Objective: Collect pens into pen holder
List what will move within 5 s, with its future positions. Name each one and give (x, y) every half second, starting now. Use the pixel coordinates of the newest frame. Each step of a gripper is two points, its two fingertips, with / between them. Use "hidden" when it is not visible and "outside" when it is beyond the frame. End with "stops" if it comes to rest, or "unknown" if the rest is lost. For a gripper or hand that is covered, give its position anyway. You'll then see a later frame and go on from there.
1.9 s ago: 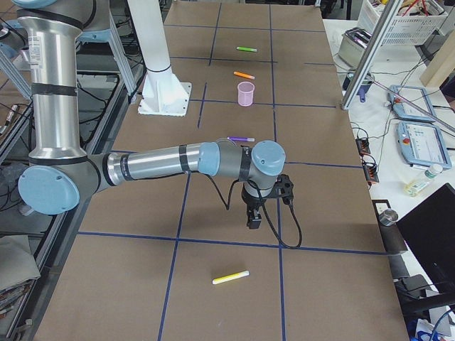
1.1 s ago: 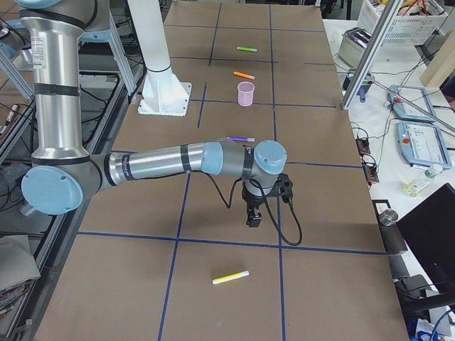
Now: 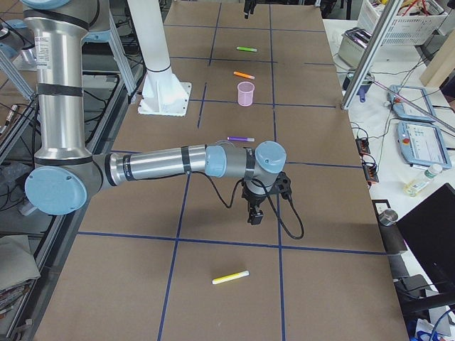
green pen: (247, 49) (247, 49) (247, 49) (247, 49) (247, 49) (249, 50) (252, 50) (256, 52) (263, 54) (259, 62) (255, 69)
robot's left gripper: (250, 16)/(245, 20) (251, 36)/(246, 40) (252, 41)/(248, 46) (253, 45)/(249, 51) (251, 48)/(248, 53) (250, 50)/(248, 53) (251, 52)/(250, 53) (259, 52)/(258, 53) (266, 55)/(264, 56) (258, 71)/(257, 73) (255, 75)/(254, 77)

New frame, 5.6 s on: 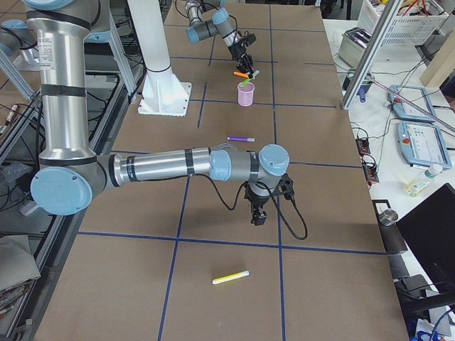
green pen: (250, 79) (249, 84) (248, 88) (247, 92) stops
yellow pen: (231, 277) (231, 277) (231, 277) (231, 277) (231, 277) (231, 277) (231, 277) (231, 277) (244, 240) (258, 201) (271, 159)
robot's left gripper: (253, 77)/(251, 79) (256, 72)/(249, 78) (265, 61)/(259, 68) (272, 46)/(265, 52) stops
robot's right gripper: (247, 199)/(253, 221) (247, 200)/(253, 223) (246, 220)/(252, 243) (243, 245)/(249, 269) (236, 259)/(240, 282) (236, 262)/(239, 284) (236, 264)/(239, 282) (236, 268)/(237, 280) (239, 268)/(240, 272) (262, 223)/(263, 227) (277, 154)/(278, 157)

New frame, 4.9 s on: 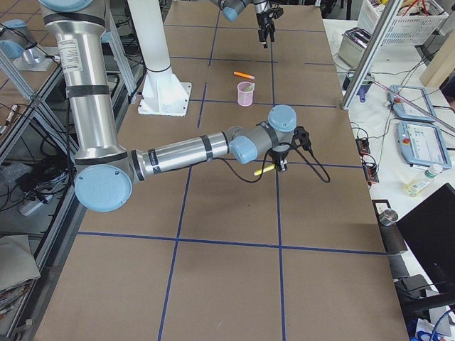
yellow pen: (270, 168) (276, 109) (270, 91) (263, 76) (258, 76) (252, 79) (247, 88) stops
robot's left gripper: (272, 44)/(265, 49) (271, 45)/(265, 51) (272, 46)/(265, 52) (272, 46)/(266, 52) (272, 47)/(266, 53) (272, 47)/(266, 53) (270, 49)/(264, 55) (258, 65)/(252, 71) (250, 71)/(244, 78) (249, 73)/(243, 79) (247, 77)/(245, 79)
robot's right gripper: (275, 164)/(276, 167) (280, 106)/(282, 109) (272, 80)/(272, 82) (266, 71)/(267, 74) (260, 70)/(260, 73) (255, 75)/(255, 77) (252, 70)/(253, 77) (257, 64)/(258, 79) (265, 76)/(266, 92) (267, 82)/(268, 98) (267, 82)/(269, 98)

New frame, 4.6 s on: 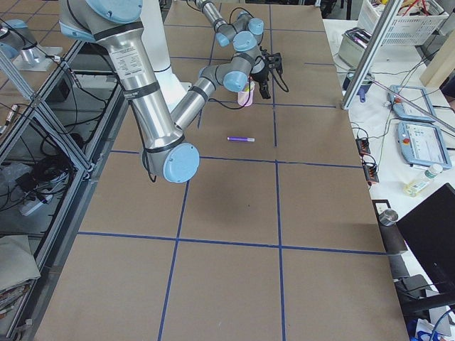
robot's left gripper: (248, 74)/(243, 79) (246, 77)/(245, 79) (251, 74)/(250, 75) (259, 64)/(258, 65) (257, 69)/(256, 70) (255, 76)/(254, 77) (256, 75)/(253, 78) (258, 70)/(252, 75) (265, 65)/(259, 71) stops
robot's right gripper: (267, 82)/(268, 98) (267, 82)/(269, 98) (268, 82)/(270, 98) (269, 86)/(271, 102) (271, 88)/(273, 105) (271, 89)/(273, 106) (271, 90)/(273, 106) (268, 97)/(269, 113) (255, 113)/(256, 128) (248, 127)/(247, 140) (243, 129)/(242, 141)

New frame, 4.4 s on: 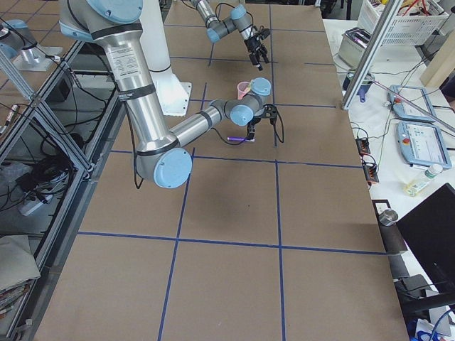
purple pen: (241, 139) (241, 139) (241, 139) (242, 136) (247, 117) (251, 99) (256, 81) (252, 76) (249, 76) (247, 85) (246, 93)
robot's left gripper: (267, 65)/(261, 71) (267, 65)/(261, 71) (266, 64)/(261, 71) (266, 64)/(261, 70) (266, 64)/(261, 70) (266, 63)/(261, 69) (266, 57)/(261, 64) stops
robot's right gripper: (249, 124)/(249, 138) (244, 129)/(243, 141) (242, 132)/(241, 143) (241, 136)/(241, 144) (243, 137)/(243, 140) (250, 113)/(250, 116) (256, 82)/(256, 84) (251, 71)/(251, 73) (250, 73)/(251, 76) (249, 73)/(249, 79) (249, 61)/(251, 75)

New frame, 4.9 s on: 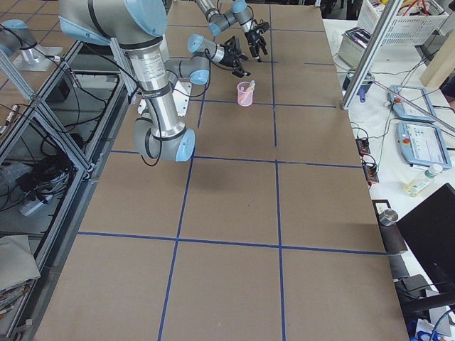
robot's left gripper: (265, 56)/(260, 63) (267, 43)/(260, 51) (272, 19)/(265, 25) outside/(265, 2) outside outside/(255, 0) outside outside outside/(252, 1) outside/(251, 0) outside
robot's right gripper: (248, 62)/(250, 75) (261, 78)/(263, 94) (277, 119)/(281, 136) (285, 167)/(292, 189) (277, 203)/(283, 227) (268, 215)/(273, 239) (267, 209)/(272, 234) (260, 196)/(264, 220) (250, 199)/(253, 223) (242, 206)/(245, 231) (240, 210)/(243, 234)

